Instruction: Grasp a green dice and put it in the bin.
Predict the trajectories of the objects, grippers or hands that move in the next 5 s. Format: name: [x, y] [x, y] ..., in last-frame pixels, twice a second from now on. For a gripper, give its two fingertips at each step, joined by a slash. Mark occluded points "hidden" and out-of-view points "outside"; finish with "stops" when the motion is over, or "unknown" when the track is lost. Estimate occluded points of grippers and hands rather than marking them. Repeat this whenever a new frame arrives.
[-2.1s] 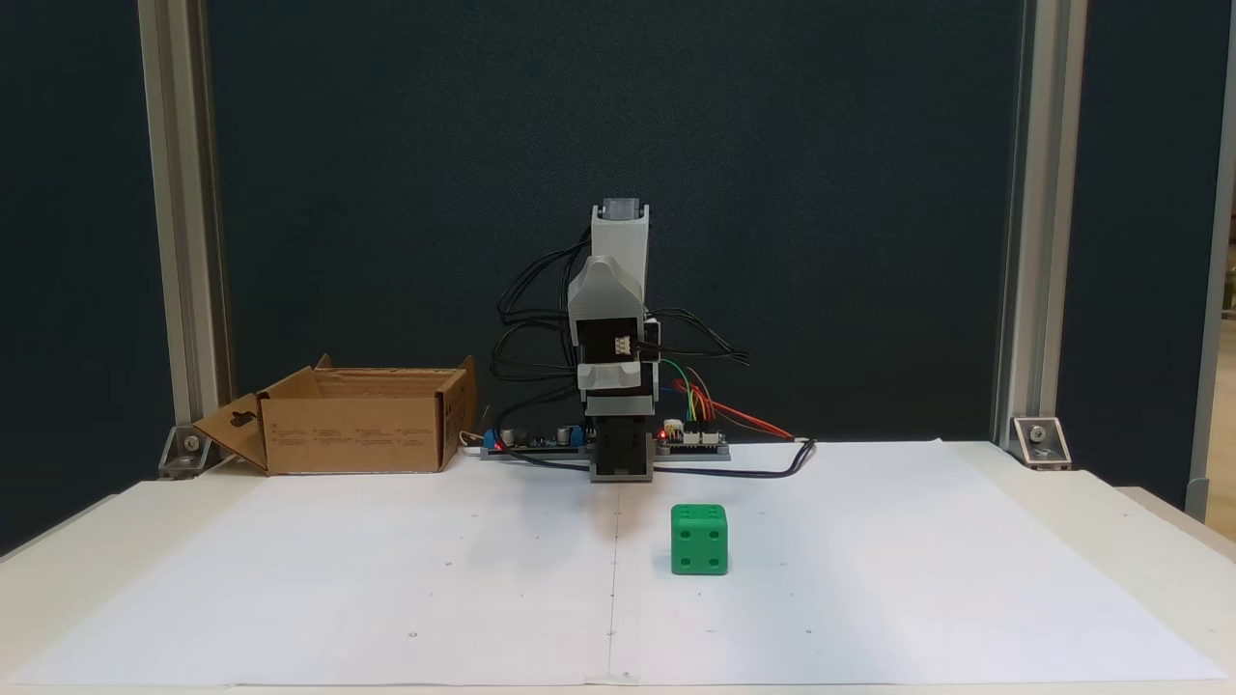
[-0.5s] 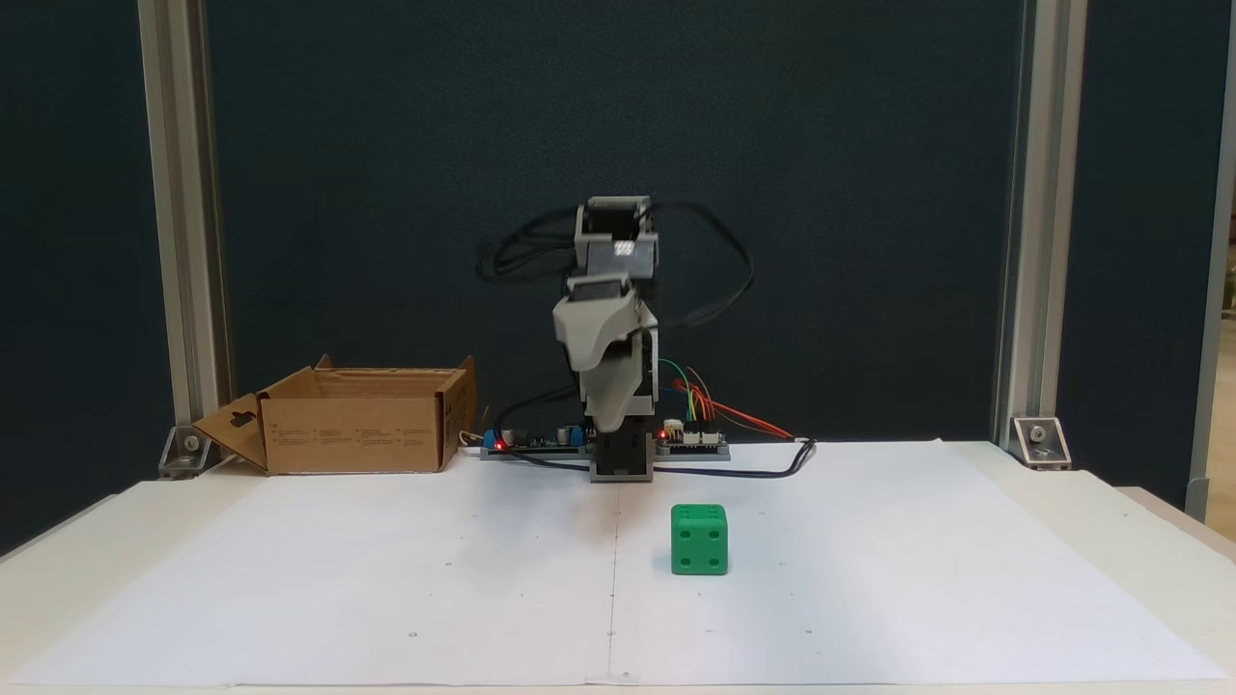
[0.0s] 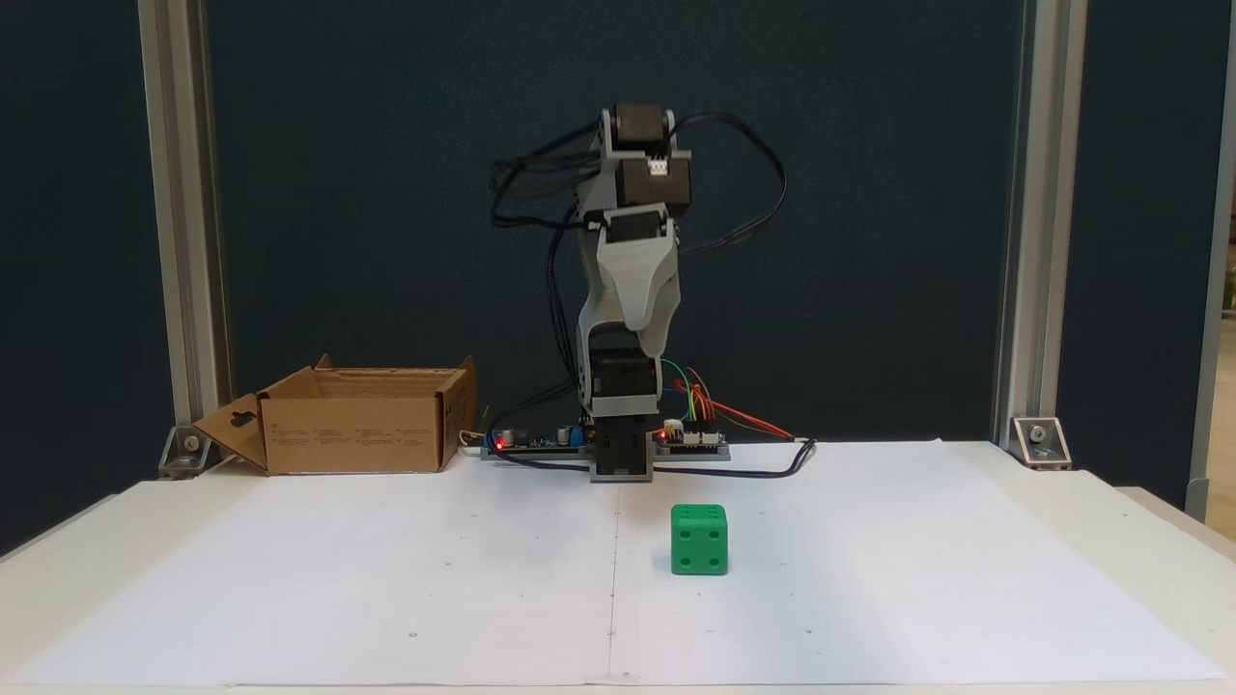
gripper: [640, 344]/[656, 357] [640, 336]/[657, 346] [639, 348]/[657, 354] [692, 368]/[693, 368] [684, 382]/[689, 379] [702, 424]/[701, 414] [700, 449]/[699, 432] [701, 490]/[700, 467] [693, 531]/[696, 500] [690, 557]/[693, 521] [683, 573]/[693, 537]

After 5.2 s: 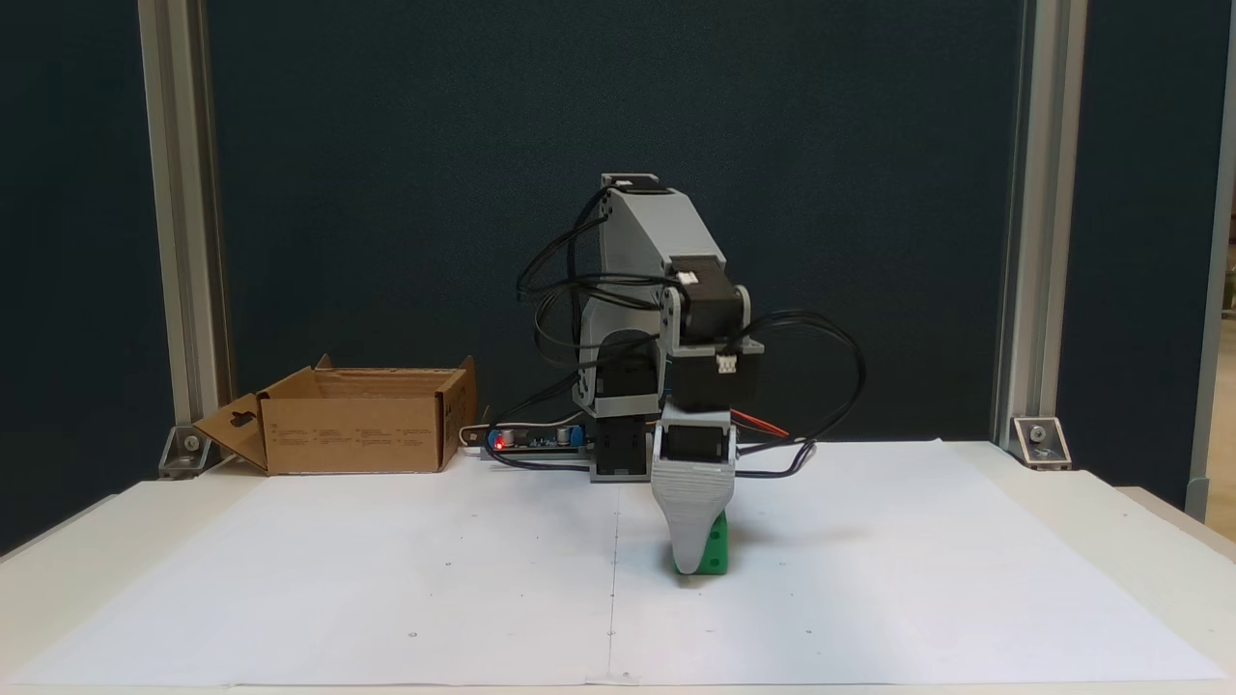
green dice: [699, 539] [699, 539] [699, 539] [698, 535] [694, 518] [689, 501] [606, 432] [470, 329] [392, 296] [378, 352] hidden
gripper: [687, 585]/[696, 547] [689, 585]/[697, 548] [688, 585]/[695, 548] [691, 587]/[694, 549] [685, 587]/[689, 551] [680, 577]/[683, 558] [660, 390]/[668, 386] [466, 347]/[495, 348] [346, 305]/[380, 311] [364, 379]/[394, 380] [329, 378]/[379, 384]

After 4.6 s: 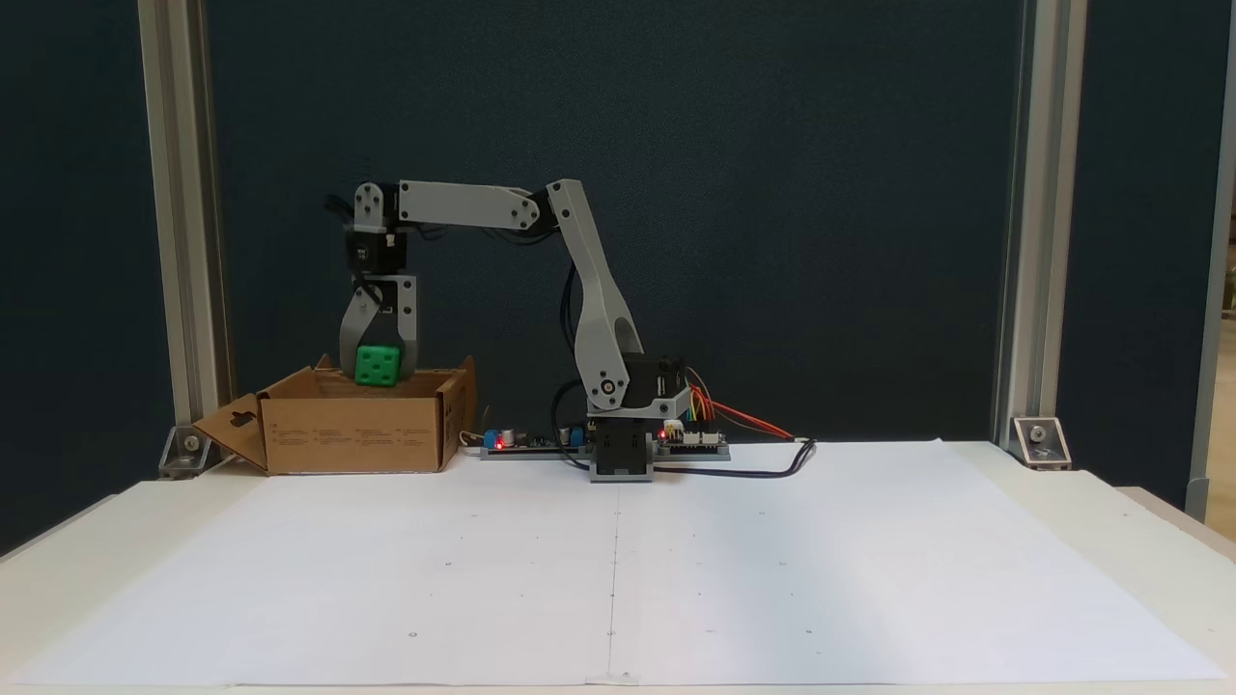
gripper: [356, 378]/[386, 381] [320, 377]/[372, 383] [241, 206]/[315, 265] [590, 272]/[602, 334] [601, 445]/[610, 489] [600, 330]/[606, 410] [594, 283]/[600, 367] [588, 312]/[594, 394] [587, 326]/[594, 407] [586, 363]/[594, 440] [588, 363]/[596, 440]

